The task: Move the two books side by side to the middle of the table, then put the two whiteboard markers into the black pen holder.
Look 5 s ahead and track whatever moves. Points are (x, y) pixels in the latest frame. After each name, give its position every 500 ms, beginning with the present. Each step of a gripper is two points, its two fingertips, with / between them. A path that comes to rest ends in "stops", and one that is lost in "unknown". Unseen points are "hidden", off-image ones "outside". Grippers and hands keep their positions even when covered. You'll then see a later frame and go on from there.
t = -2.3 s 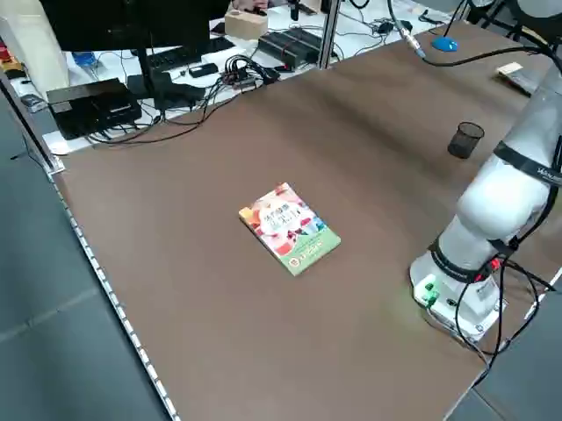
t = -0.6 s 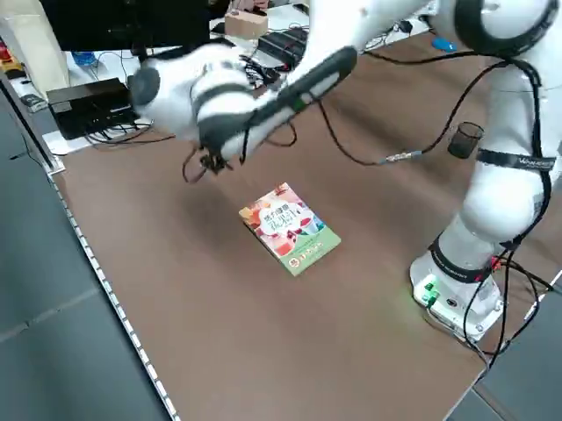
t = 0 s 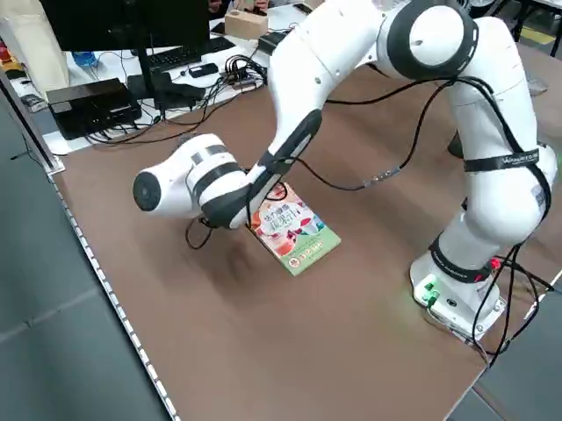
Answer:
colorful pink and green book: (290, 229) (290, 229) (290, 229) (290, 229) (291, 222) (296, 203) (300, 185) (307, 162) (318, 133) (330, 103) (339, 88)
robot's left gripper: (248, 191)/(230, 216) (255, 207)/(238, 231) (262, 203)/(246, 227) (266, 203)/(251, 226) (264, 204)/(253, 220) (261, 204)/(258, 208) (265, 170)/(263, 175) (274, 125)/(272, 130) (290, 92)/(288, 97) (299, 71)/(298, 76) (308, 62)/(307, 66)
robot's right gripper: outside (540, 6)/outside (520, 46)/(525, 36) (508, 58)/(512, 47) (508, 66)/(514, 55) (511, 67)/(518, 54) (510, 69)/(516, 58) (510, 67)/(512, 65) (520, 57)/(522, 54) (545, 36)/(547, 32) (558, 9)/(560, 5)

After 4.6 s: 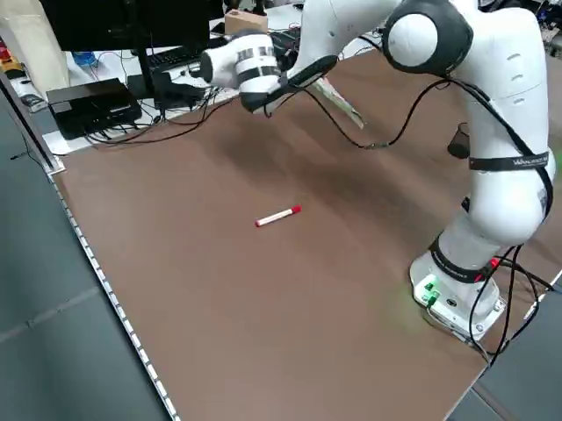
colorful pink and green book: (332, 97) (341, 86) (357, 84) (371, 95) (381, 106) (387, 108) (387, 109) (387, 111) stops
robot's left gripper: (302, 70)/(300, 74) (308, 59)/(307, 63) (323, 58)/(322, 62) (348, 70)/(346, 74) (359, 76)/(358, 80) (363, 83)/(361, 87) (364, 93)/(363, 96) (364, 94)/(361, 98) (362, 81)/(352, 99) (352, 70)/(341, 91) (331, 64)/(316, 85)
robot's right gripper: (548, 32)/(550, 29) (560, 1)/outside outside outside outside (435, 6)/(435, 3) (416, 37)/(415, 34) (410, 54)/(409, 52) (401, 71)/(399, 69) (401, 76)/(400, 74) (403, 80)/(402, 78)

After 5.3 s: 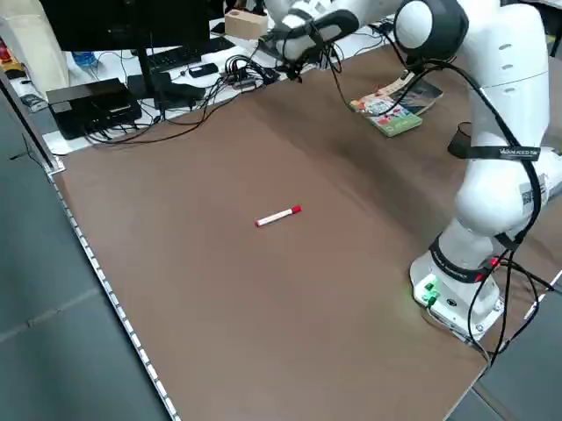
robot's left gripper: (316, 63)/(300, 81) (295, 50)/(273, 63) (291, 39)/(266, 49) (312, 16)/(287, 25) (324, 25)/(298, 33) (309, 59)/(281, 66) (298, 97)/(264, 96) (292, 128)/(259, 127) (303, 164)/(272, 158) (298, 193)/(272, 185) (294, 211)/(272, 202)
robot's right gripper: (404, 81)/(402, 80) (405, 84)/(403, 82) (409, 85)/(402, 77) (413, 77)/(406, 69) (434, 55)/(427, 48) (468, 40)/(460, 36) (487, 42)/(480, 38) (503, 47)/(501, 46) (515, 50)/(523, 52) (520, 62)/(533, 66) (506, 57)/(521, 64)

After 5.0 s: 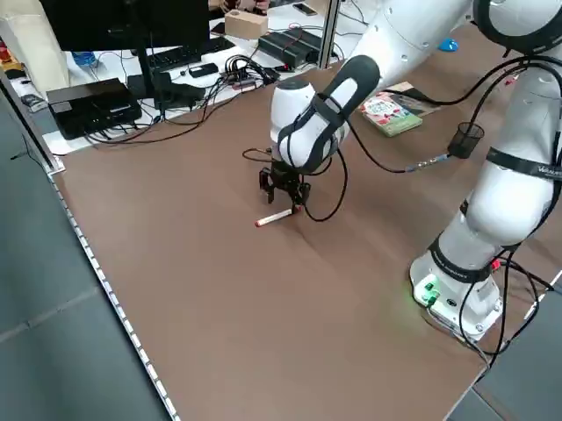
white marker with red cap: (278, 216) (278, 215) (278, 214) (299, 177) (334, 117) (380, 95) (422, 83) (455, 73) (473, 71) (469, 80) (464, 89)
robot's left gripper: (294, 211)/(272, 202) (294, 215)/(277, 207) (288, 212)/(283, 210) (298, 171)/(293, 170) (332, 114)/(327, 114) (382, 87)/(377, 88) (426, 74)/(421, 74) (462, 56)/(457, 57) (478, 64)/(473, 65) (474, 81)/(469, 83) (460, 82)/(455, 84)
robot's right gripper: (506, 57)/(521, 64) (497, 54)/(514, 61) (501, 66)/(518, 72) (507, 71)/(524, 78) (507, 76)/(524, 82) (507, 79)/(517, 83) (511, 81)/(514, 82) (507, 81)/(510, 82) (494, 77)/(498, 79) (485, 75)/(489, 76) (482, 67)/(487, 68)

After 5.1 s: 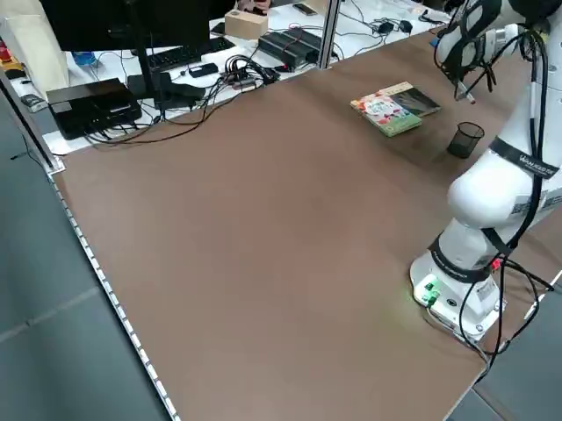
white marker with red cap: (464, 90) (468, 97) (469, 105) (461, 114) (464, 125) (465, 139) stops
white marker with red cap: hidden hidden hidden (470, 58) (471, 61) (471, 63) (472, 77) (473, 87) (475, 95) (475, 104) (472, 115)
robot's left gripper: (457, 81)/(453, 83) (460, 86)/(456, 87) (466, 96)/(462, 97) (458, 106)/(455, 107) (464, 110)/(458, 112) (471, 104)/(454, 110) (450, 89)/(432, 92) (418, 85)/(401, 86) (389, 80)/(369, 81) (356, 61)/(333, 63) (322, 39)/(296, 40)
robot's right gripper: (483, 62)/(487, 63) (484, 47)/(488, 48) (477, 52)/(481, 52) (472, 55)/(477, 56) (471, 57)/(475, 58) (472, 58)/(477, 59) (473, 70)/(479, 71) (473, 77)/(479, 78) (480, 88)/(486, 88) (476, 101)/(482, 102) (475, 106)/(480, 107)

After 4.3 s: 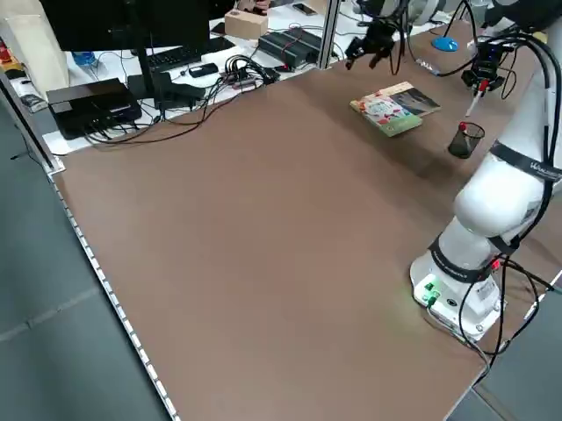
white marker with red cap: (476, 99) (473, 110) (470, 121) (472, 126) (474, 129) stops
robot's left gripper: (370, 68)/(348, 69) (334, 44)/(309, 46) (317, 38)/(291, 41) (319, 39)/(293, 43) (330, 34)/(306, 41) (328, 14)/(303, 20) (337, 17)/(312, 23) (337, 16)/(313, 23) (337, 12)/(313, 19) (337, 10)/(312, 16) (341, 9)/(316, 17)
robot's right gripper: (478, 93)/(483, 94) (475, 106)/(480, 107) (471, 109)/(481, 111) (464, 102)/(481, 107) (448, 64)/(472, 73) (447, 49)/(472, 49) (454, 30)/(475, 29) (473, 7)/(488, 9) outside outside outside

